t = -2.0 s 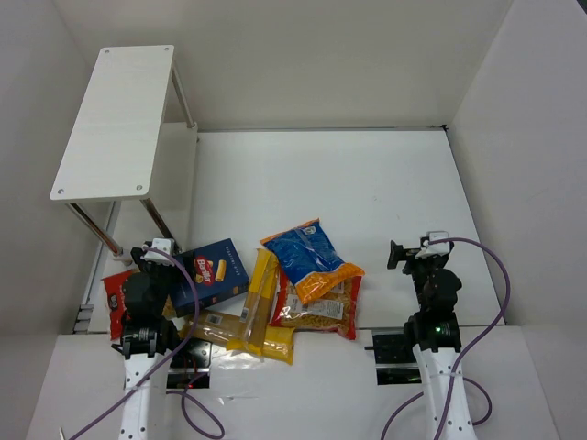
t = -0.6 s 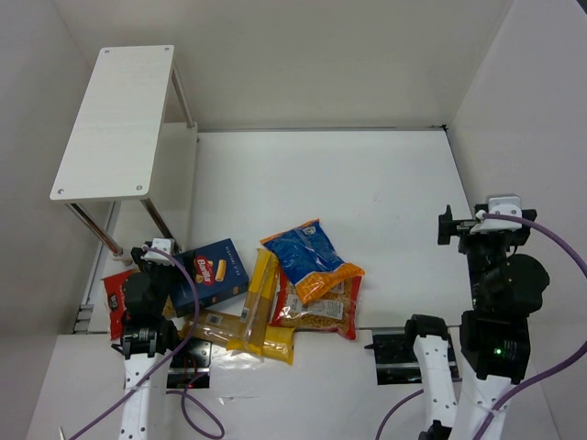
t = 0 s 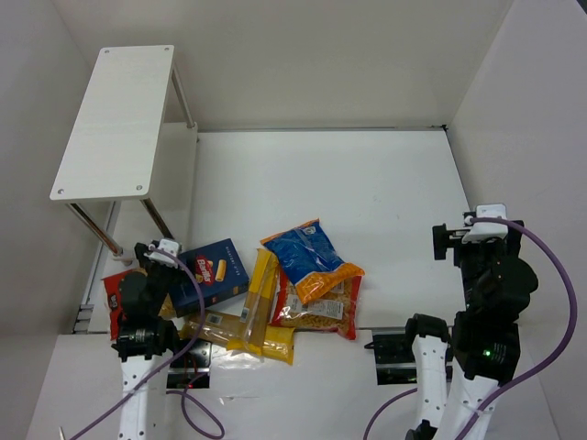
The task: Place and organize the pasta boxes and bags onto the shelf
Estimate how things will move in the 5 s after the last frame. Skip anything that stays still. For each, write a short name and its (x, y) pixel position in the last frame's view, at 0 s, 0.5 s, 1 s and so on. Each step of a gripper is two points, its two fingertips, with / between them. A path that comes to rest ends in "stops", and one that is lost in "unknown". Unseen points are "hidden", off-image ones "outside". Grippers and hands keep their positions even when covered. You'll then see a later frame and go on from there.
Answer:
blue and orange pasta bag: (310, 260) (310, 260) (310, 260) (310, 261) (309, 260) (307, 252) (306, 237) (304, 220) (280, 176) (273, 163) (272, 155)
robot's left gripper: (162, 241)/(195, 250) (84, 173)/(137, 177) (127, 214)/(171, 228) (117, 234)/(163, 242) (105, 243)/(153, 249) (116, 239)/(162, 249) (151, 225)/(186, 243) (184, 224)/(207, 240) (205, 205)/(218, 214) (211, 177)/(223, 177) (226, 173)/(239, 164)
robot's right gripper: (446, 220)/(494, 218) (429, 207)/(471, 198) (359, 233)/(380, 211) (321, 259)/(337, 235) (308, 268)/(323, 248) (310, 253)/(311, 251) (309, 223)/(312, 219) (300, 213)/(302, 209) (279, 169)/(281, 165) (268, 157)/(271, 152) (266, 146)/(269, 142)

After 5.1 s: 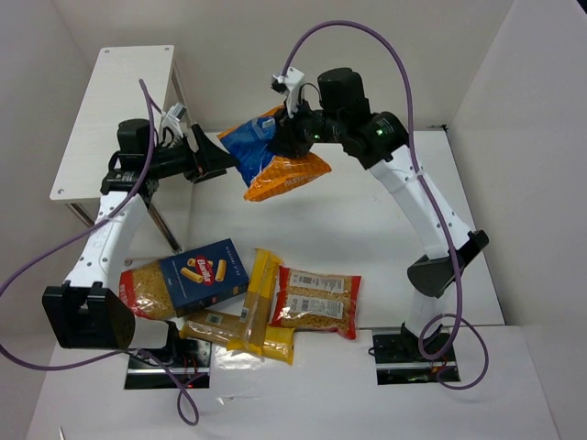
blue and orange pasta bag: (272, 154) (271, 153) (269, 153) (266, 148) (261, 141) (256, 137) (251, 142) (220, 138) (177, 132) (154, 145) (130, 159)
robot's left gripper: (226, 169)/(239, 160) (228, 156)/(238, 142) (231, 155)/(240, 139) (233, 146)/(240, 129) (233, 134)/(238, 123) (231, 112)/(232, 111) (235, 117)/(235, 117) (210, 98)/(210, 98) (156, 105)/(157, 105) (120, 114)/(121, 114) (99, 142)/(100, 141)
robot's right gripper: (266, 145)/(269, 141) (262, 147)/(265, 143) (258, 143)/(261, 139) (256, 139)/(259, 135) (253, 131)/(255, 127) (251, 130)/(253, 125) (251, 139)/(272, 114) (345, 161)/(373, 145) (378, 179)/(410, 166) (384, 192)/(415, 181) (383, 198)/(414, 187)

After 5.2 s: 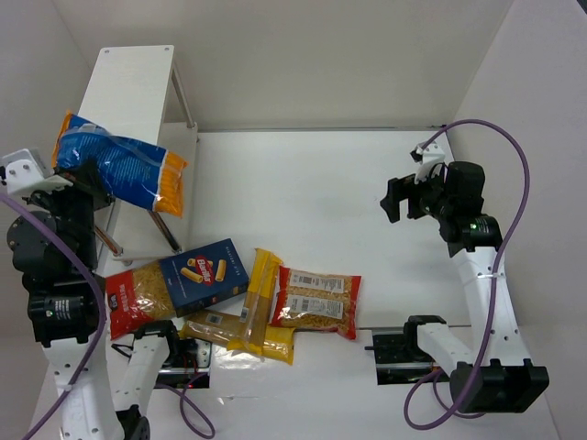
blue and orange pasta bag: (119, 165) (123, 165) (120, 160) (116, 154) (113, 151) (112, 150) (112, 150) (112, 150) (112, 141) (117, 111) (118, 90)
robot's left gripper: (88, 157)/(90, 156) (80, 156)/(82, 156) (74, 148)/(76, 147) (72, 145)/(76, 143) (57, 140)/(91, 130) (20, 112)/(73, 97) (78, 116)/(130, 126) (121, 144)/(155, 155) (129, 137)/(141, 139) (132, 103)/(143, 103) (133, 76)/(143, 75)
robot's right gripper: (382, 200)/(412, 189) (382, 203)/(412, 192) (383, 204)/(413, 193) (382, 206)/(411, 196) (381, 206)/(411, 196) (382, 207)/(411, 196) (386, 207)/(416, 196) (391, 207)/(421, 198) (392, 208)/(422, 201) (397, 209)/(427, 203) (400, 210)/(430, 205)

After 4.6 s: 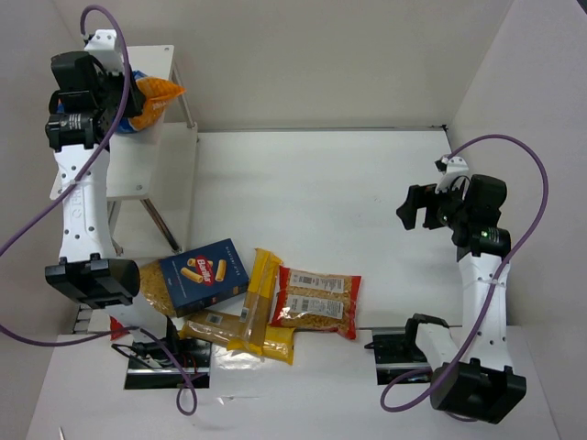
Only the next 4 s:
blue and orange pasta bag: (118, 103) (118, 86) (120, 76) (122, 69) stops
robot's left gripper: (133, 96)/(144, 95) (133, 70)/(143, 69) (136, 64)/(146, 62) (140, 58)/(149, 56) (128, 57)/(159, 52) (112, 51)/(153, 46) (130, 152)/(169, 157) (129, 197)/(169, 202) (130, 208)/(169, 212)

